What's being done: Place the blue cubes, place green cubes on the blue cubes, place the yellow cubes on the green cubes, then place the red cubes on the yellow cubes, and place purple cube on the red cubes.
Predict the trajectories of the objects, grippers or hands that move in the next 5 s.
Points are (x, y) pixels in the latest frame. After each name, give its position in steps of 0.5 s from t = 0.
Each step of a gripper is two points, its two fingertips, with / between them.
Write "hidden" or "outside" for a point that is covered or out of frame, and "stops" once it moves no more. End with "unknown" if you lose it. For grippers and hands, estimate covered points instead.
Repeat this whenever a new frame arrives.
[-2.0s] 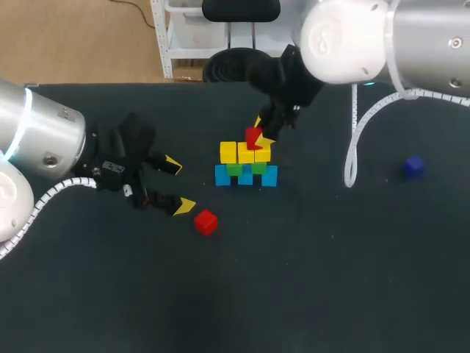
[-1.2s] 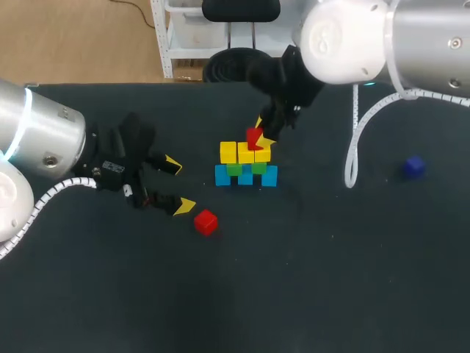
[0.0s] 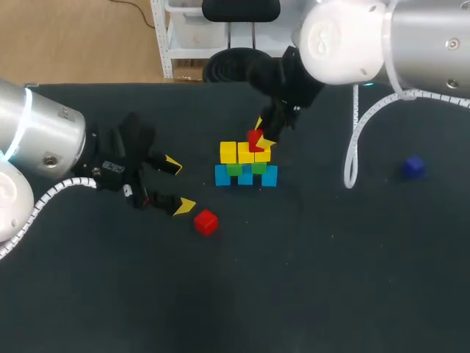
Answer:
robot's left gripper: (179, 170)/(191, 204) (179, 170)/(191, 204) (179, 170)/(191, 204) (179, 170)/(191, 204) (179, 170)/(191, 204) (179, 170)/(191, 204) (179, 170)/(191, 204) (166, 182)/(186, 213) (173, 201)/(200, 231) (186, 206)/(212, 235) (190, 208)/(216, 236)
robot's right gripper: (261, 146)/(259, 135) (260, 146)/(258, 131) (268, 142)/(266, 112) (295, 151)/(295, 120) (322, 168)/(326, 136) (341, 177)/(350, 142) stops

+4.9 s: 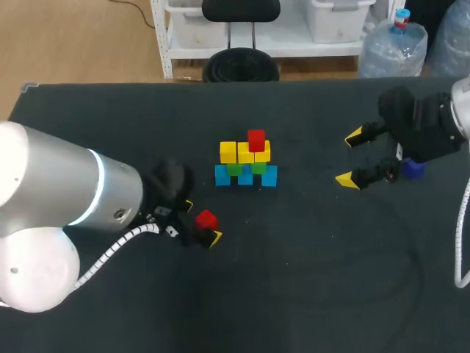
red cube: (206, 222) (207, 222) (208, 223) (203, 209) (199, 196) (194, 178) (199, 155) (215, 140) (226, 134) (230, 134) (234, 136)
robot's left gripper: (189, 208)/(215, 236) (195, 213)/(214, 233) (198, 217)/(207, 227) (205, 205)/(211, 217) (200, 188)/(200, 202) (190, 164)/(186, 175) (197, 144)/(192, 154) (214, 128)/(209, 138) (225, 125)/(220, 135) (230, 123)/(226, 133) (232, 127)/(229, 137)

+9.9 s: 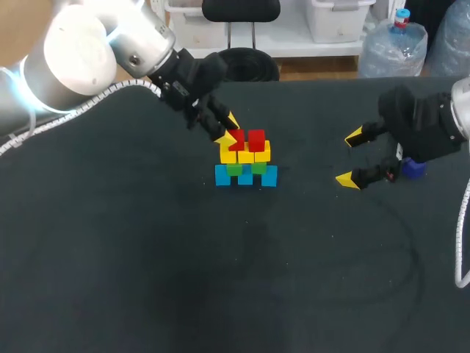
robot's left gripper: (236, 130)/(233, 142) (236, 131)/(234, 142) (238, 131)/(235, 143) (239, 130)/(236, 143) (237, 118)/(232, 145) (218, 120)/(216, 130) (189, 136)/(189, 136) (145, 139)/(149, 157) (122, 140)/(144, 171) (117, 142)/(143, 174) (117, 142)/(143, 174)
robot's right gripper: (340, 179)/(349, 144) (340, 179)/(349, 144) (340, 179)/(349, 144) (340, 179)/(349, 144) (340, 179)/(349, 144) (340, 179)/(349, 144) (340, 179)/(349, 144) (340, 179)/(349, 144) (340, 179)/(349, 144) (344, 176)/(354, 140) (384, 171)/(382, 131)

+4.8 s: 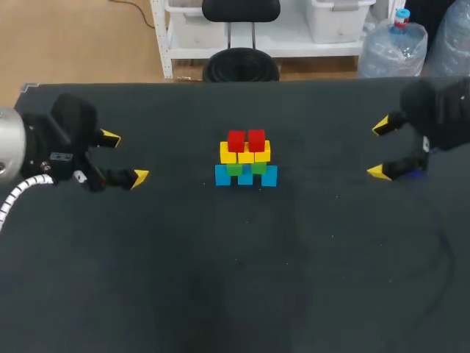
purple cube: (413, 167) (413, 167) (413, 167) (413, 167) (413, 167) (413, 166) (408, 159) (390, 138) (359, 125) (320, 120) (295, 114)
robot's right gripper: (371, 171)/(376, 133) (404, 171)/(389, 132) (419, 172)/(395, 140) (418, 171)/(400, 147) (424, 171)/(408, 151) (422, 172)/(411, 158) (418, 165)/(411, 155) (393, 146)/(390, 135) (369, 123)/(367, 110) (322, 126)/(320, 113) (298, 117)/(297, 105)

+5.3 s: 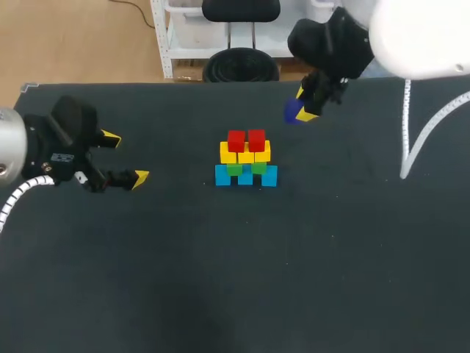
purple cube: (295, 112) (293, 118) (277, 118) (261, 121) (253, 123) (248, 125) (248, 128) stops
robot's right gripper: (301, 118)/(300, 106) (299, 124)/(298, 112) (284, 124)/(283, 112) (268, 128)/(267, 117) (259, 129)/(258, 118) (254, 131)/(253, 121) (253, 134)/(252, 123) stops

